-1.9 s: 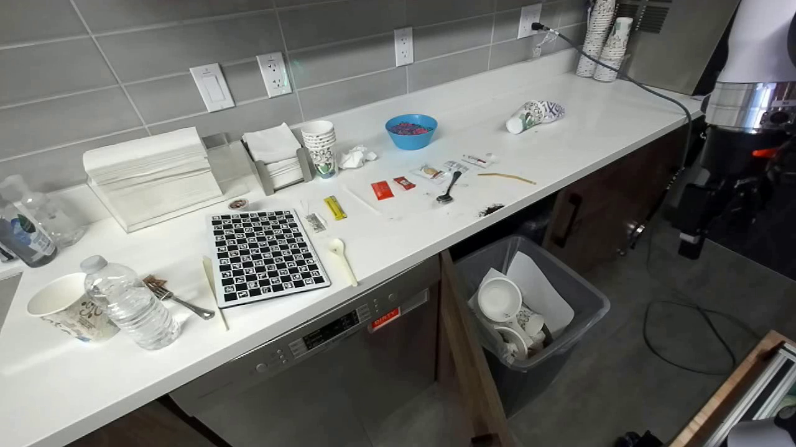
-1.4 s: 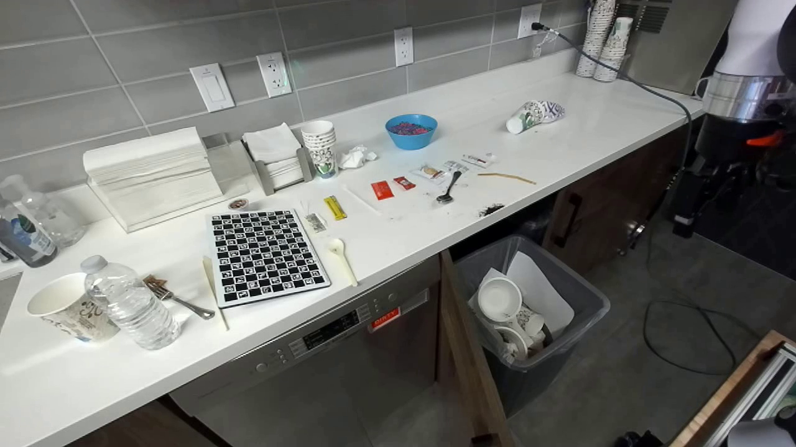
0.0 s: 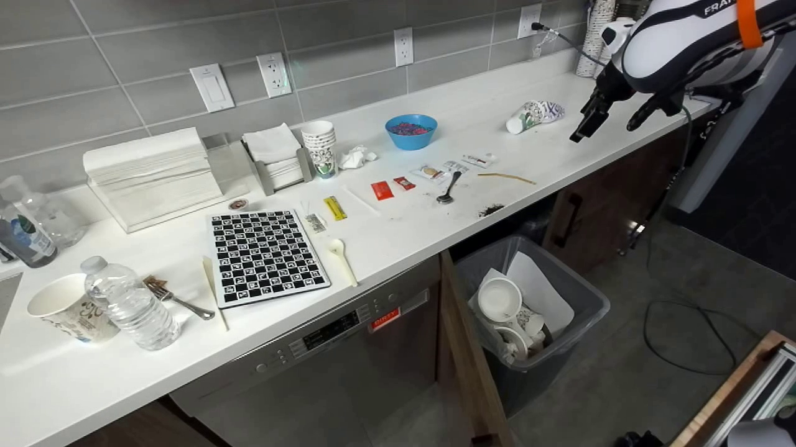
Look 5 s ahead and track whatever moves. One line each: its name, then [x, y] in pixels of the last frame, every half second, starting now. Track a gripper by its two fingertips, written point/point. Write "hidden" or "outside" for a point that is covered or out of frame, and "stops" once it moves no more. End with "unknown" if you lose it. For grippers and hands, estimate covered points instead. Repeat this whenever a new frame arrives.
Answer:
wooden stir stick: [506, 176] [506, 176] [506, 176] [506, 176] [506, 176] [506, 176] [506, 176] [506, 176] [505, 176] [498, 174] [485, 176]
gripper: [582, 114]/[573, 139] [559, 138]/[552, 161] [522, 151]/[518, 173] [515, 155]/[511, 176] [514, 160]/[511, 179] [507, 167]/[504, 183] [506, 171]/[504, 180] [508, 176]/[507, 178] [507, 177]/[507, 177] [497, 174]/[497, 175] [486, 174]/[486, 175]

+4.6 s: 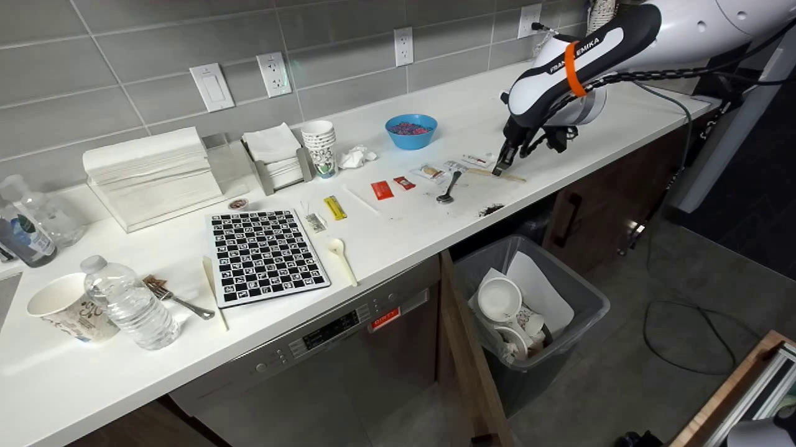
wooden stir stick: [496, 174] [482, 176] [472, 181] [462, 187] [453, 192] [446, 191] stops
gripper: [496, 174]/[495, 174] [482, 175]/[482, 175] [464, 182]/[464, 182] [463, 186]/[463, 187] [453, 191]/[453, 191] [446, 191]/[446, 191] [444, 192]/[443, 192] [443, 192]/[443, 193] [444, 185]/[441, 194] [448, 172]/[441, 192] [448, 172]/[440, 192]

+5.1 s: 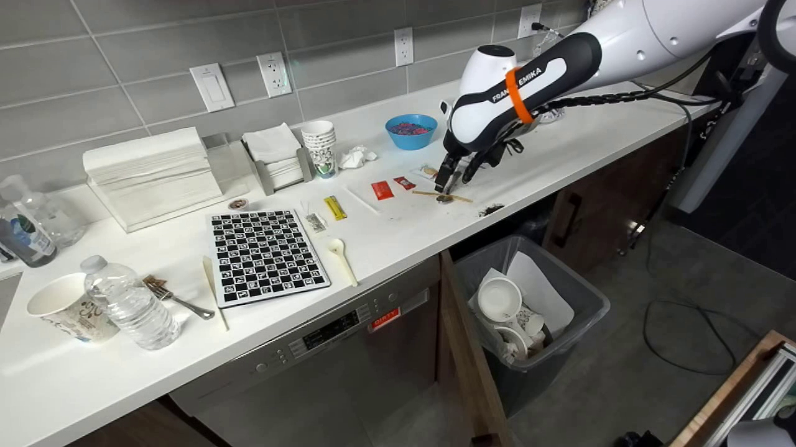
gripper: [449, 171]/[439, 190] [448, 164]/[427, 179] [451, 162]/[429, 177] [456, 165]/[427, 173] [461, 167]/[429, 172] [469, 169]/[437, 170] [470, 181]/[438, 179] [465, 186]/[442, 183] [462, 186]/[443, 183] [461, 188]/[444, 186] [454, 187]/[448, 186]

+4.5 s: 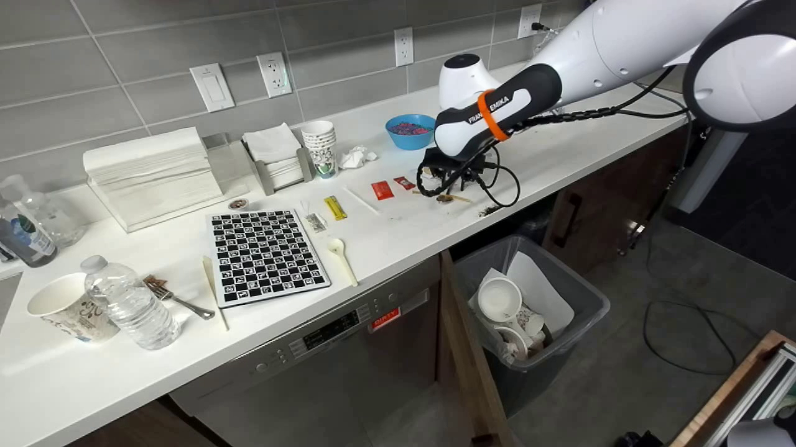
gripper: [461, 188]/[444, 186] [454, 187]/[448, 186] [453, 186]/[450, 186] [454, 185]/[451, 185] [451, 181]/[448, 181] [451, 178]/[447, 177] [450, 181]/[447, 180] [448, 186]/[445, 185] [445, 184]/[442, 183] stops

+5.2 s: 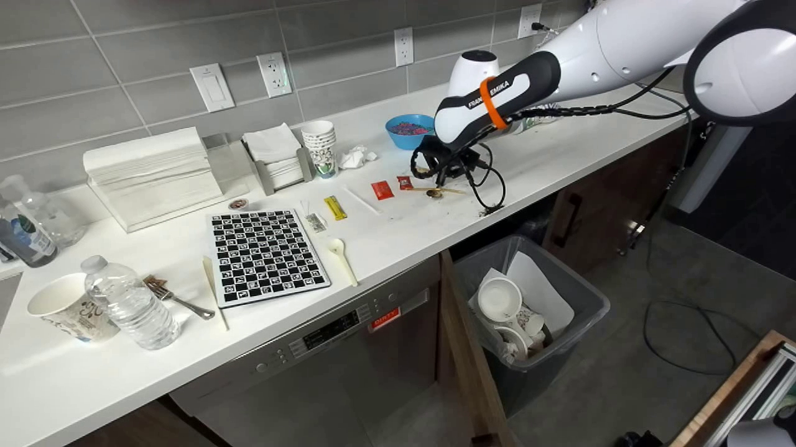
wooden stir stick: [434, 190] [431, 190] [429, 190] [426, 190] [422, 189] [419, 189] [417, 189] [416, 189] [420, 192] [421, 197] [417, 200]
metal spoon: [440, 183] [438, 183] [436, 184] [433, 183] [428, 183] [423, 183] [420, 183] [419, 184] [424, 188] stops
gripper: [441, 183]/[438, 182] [441, 180]/[438, 179] [438, 182]/[435, 181] [431, 183]/[428, 182] [425, 179]/[422, 178] [422, 181]/[419, 180] [418, 182]/[415, 181] [420, 181]/[417, 180] [425, 185]/[421, 184] [426, 189]/[423, 189] [421, 191]/[417, 191]

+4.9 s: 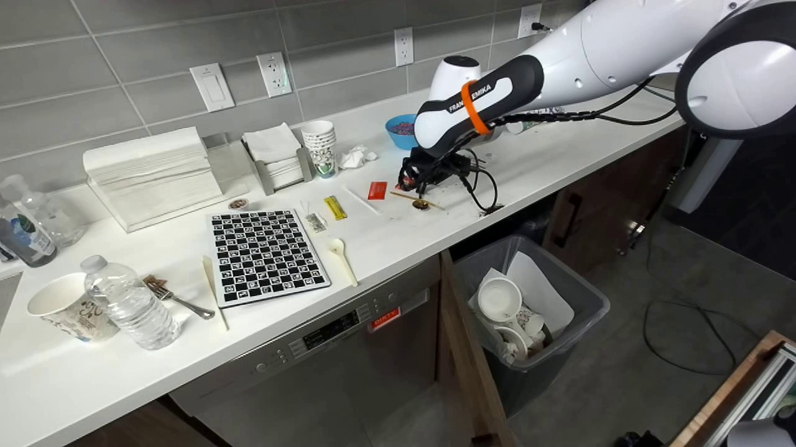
gripper: [422, 191]/[418, 191] [415, 189]/[411, 189] [413, 188]/[410, 188] [421, 188]/[410, 187] [425, 183]/[398, 179] [418, 186]/[388, 186] [416, 190]/[388, 196] [406, 190]/[384, 207] [402, 182]/[385, 202] [404, 185]/[393, 200] [404, 188]/[395, 201]

